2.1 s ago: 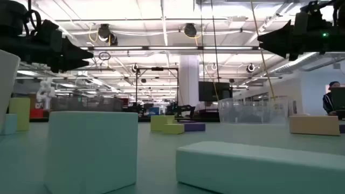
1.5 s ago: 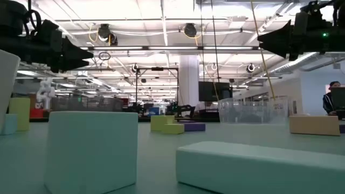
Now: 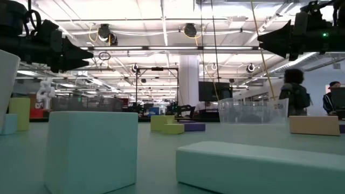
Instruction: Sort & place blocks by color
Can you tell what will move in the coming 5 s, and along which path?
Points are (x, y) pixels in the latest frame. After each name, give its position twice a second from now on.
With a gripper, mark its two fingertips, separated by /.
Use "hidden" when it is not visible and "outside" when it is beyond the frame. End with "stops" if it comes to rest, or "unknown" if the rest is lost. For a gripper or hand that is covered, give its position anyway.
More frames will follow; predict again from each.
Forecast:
robot's right gripper: (257, 46)/(259, 52) (257, 46)/(259, 52) (257, 46)/(259, 52) (258, 44)/(259, 51) (257, 45)/(258, 53) (252, 55)/(254, 61) (245, 52)/(247, 58) (239, 62)/(242, 69) (285, 90)/(284, 103) (307, 104)/(296, 109) (320, 123)/(303, 122)

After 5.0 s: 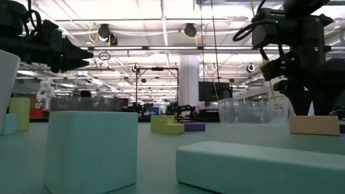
thin wooden plank: hidden hidden (297, 117) (261, 83) (224, 37) (208, 20) (222, 44) (237, 69) (246, 90) (253, 107) (258, 121)
robot's left gripper: (90, 64)/(94, 56) (90, 64)/(94, 56) (90, 64)/(94, 56) (90, 64)/(94, 56) (90, 64)/(94, 56) (90, 50)/(94, 41) (88, 41)/(91, 28) (87, 40)/(90, 25) (87, 40)/(89, 24) (87, 41)/(89, 24) (92, 34)/(87, 12)
robot's right gripper: (320, 123)/(303, 122) (316, 133)/(302, 131) (302, 126)/(295, 125) (221, 53)/(220, 56) outside outside (209, 26)/(213, 26) (229, 63)/(234, 62) (240, 89)/(248, 88) (225, 77)/(235, 78) (214, 58)/(223, 62)

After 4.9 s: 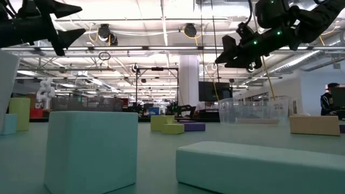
tall lime green block: (19, 114) (19, 114) (19, 114) (19, 114) hidden hidden hidden hidden hidden (105, 81) hidden
robot's left gripper: (88, 31)/(84, 10) (106, 47)/(103, 26) (72, 75)/(74, 52) (15, 105)/(21, 97) (15, 118)/(20, 117) (58, 100)/(61, 98) outside outside (129, 64)/(133, 62) (100, 88)/(106, 88) (84, 100)/(96, 101)
robot's right gripper: (215, 61)/(224, 65) (212, 52)/(220, 57) (212, 53)/(220, 59) (212, 54)/(220, 59) (212, 54)/(220, 59) (212, 58)/(221, 63) stops

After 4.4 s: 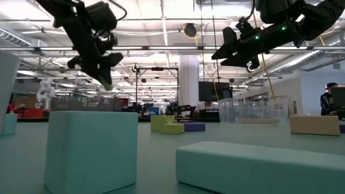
thick wooden block: (314, 125) (314, 125) (314, 125) (314, 125) (314, 125) (314, 125) (314, 124) (256, 72) (196, 18) (201, 26) (222, 59)
robot's left gripper: (104, 84)/(110, 84) (85, 100)/(94, 101) (101, 93)/(112, 92) (139, 68)/(145, 61) (142, 62)/(146, 52) (142, 59)/(146, 48) (141, 59)/(145, 49) (141, 59)/(145, 49) (145, 52)/(148, 40) (147, 40)/(148, 29) (147, 40)/(148, 28)
robot's right gripper: (212, 58)/(221, 63) (212, 58)/(221, 63) (212, 53)/(220, 59) (208, 51)/(215, 59) (234, 80)/(241, 87) (286, 105)/(296, 112) (305, 133)/(310, 134) (230, 77)/(233, 83) (187, 2)/(188, 9) (190, 37)/(193, 42) (217, 87)/(221, 88)

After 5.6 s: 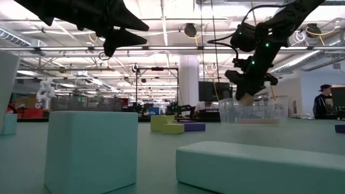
thick wooden block: (246, 99) (242, 111) (239, 119) stops
small light blue block: (8, 124) (8, 124) hidden hidden hidden hidden hidden hidden hidden hidden (154, 20)
white bin: (6, 89) (6, 89) (6, 89) (6, 89) (6, 89) (6, 89) (6, 89) (6, 89) (13, 86) (11, 88) (8, 89)
robot's left gripper: (147, 41)/(148, 29) (129, 68)/(130, 59) (11, 112)/outside (11, 113)/outside (50, 105)/(35, 102) (39, 80)/(38, 70) outside/(2, 85) outside outside (10, 104)/(8, 101) (128, 57)/(130, 49)
robot's right gripper: (237, 99)/(243, 99) (233, 98)/(245, 99) (231, 92)/(242, 95) stops

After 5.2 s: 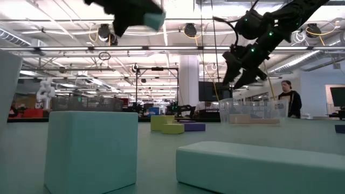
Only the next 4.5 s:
small light blue block: (154, 20) (161, 9) (166, 1) hidden hidden hidden hidden hidden hidden hidden
long teal block: (263, 169) (263, 169) (263, 169) (263, 169) (263, 169) (263, 169) (263, 169) (263, 169) (255, 168) (247, 164)
robot's left gripper: (160, 21)/(162, 12) outside outside outside outside outside outside outside outside outside
robot's right gripper: (222, 84)/(232, 88) (207, 56)/(215, 64) (198, 44)/(202, 56) (200, 19)/(197, 38) outside outside outside/(189, 23) (204, 25)/(206, 82) (231, 161)/(214, 152) (249, 190)/(228, 165)

